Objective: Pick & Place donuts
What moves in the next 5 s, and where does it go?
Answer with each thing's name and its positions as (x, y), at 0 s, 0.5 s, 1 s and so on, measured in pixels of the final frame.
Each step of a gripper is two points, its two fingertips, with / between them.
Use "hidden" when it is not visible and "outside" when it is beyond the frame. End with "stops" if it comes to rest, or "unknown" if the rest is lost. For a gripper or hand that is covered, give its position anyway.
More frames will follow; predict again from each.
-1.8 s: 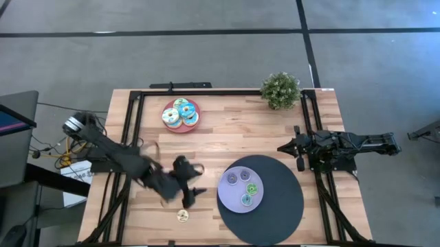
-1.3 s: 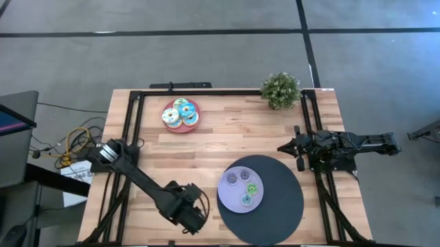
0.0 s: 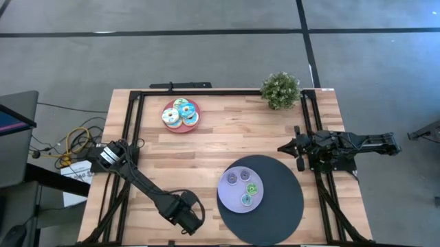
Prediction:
robot's left gripper: (178, 211)/(188, 220) (178, 211)/(188, 220) (179, 212)/(186, 218) (204, 204)/(210, 211) (223, 192)/(228, 199) (227, 190)/(231, 198) (227, 189)/(231, 199) (229, 185)/(235, 197) (238, 214)/(238, 215) (233, 211)/(233, 211) (205, 173)/(205, 173)

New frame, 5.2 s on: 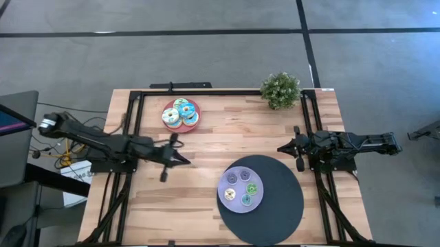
robot's left gripper: (192, 164)/(192, 164) (174, 156)/(174, 156) (167, 155)/(167, 155) (171, 149)/(171, 149) (172, 146)/(172, 146) stops

